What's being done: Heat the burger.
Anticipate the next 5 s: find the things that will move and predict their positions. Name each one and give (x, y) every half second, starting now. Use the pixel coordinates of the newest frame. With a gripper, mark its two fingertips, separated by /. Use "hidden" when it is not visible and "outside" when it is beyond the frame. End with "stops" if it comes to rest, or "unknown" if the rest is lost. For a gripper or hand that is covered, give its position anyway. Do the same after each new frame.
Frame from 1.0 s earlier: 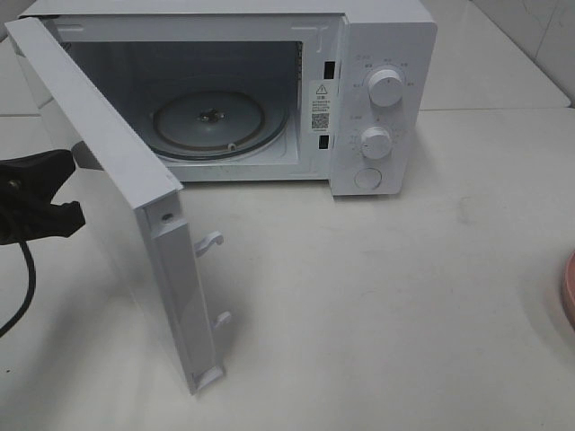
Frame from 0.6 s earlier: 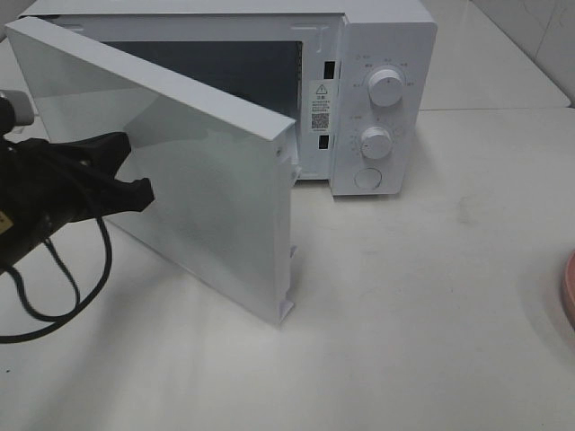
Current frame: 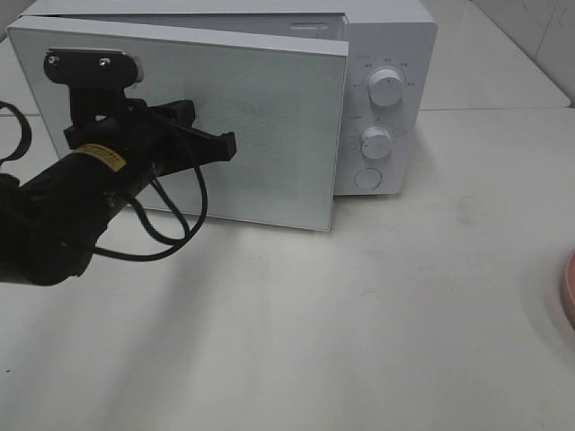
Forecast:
white microwave door: (187, 125) (190, 110) stops
black robot gripper: (191, 110)/(234, 145) (234, 96)/(282, 121) (255, 101)/(304, 126) (258, 153)/(278, 181) (248, 197)/(270, 229) (141, 223)/(167, 254) (4, 235)/(33, 262) outside outside outside outside

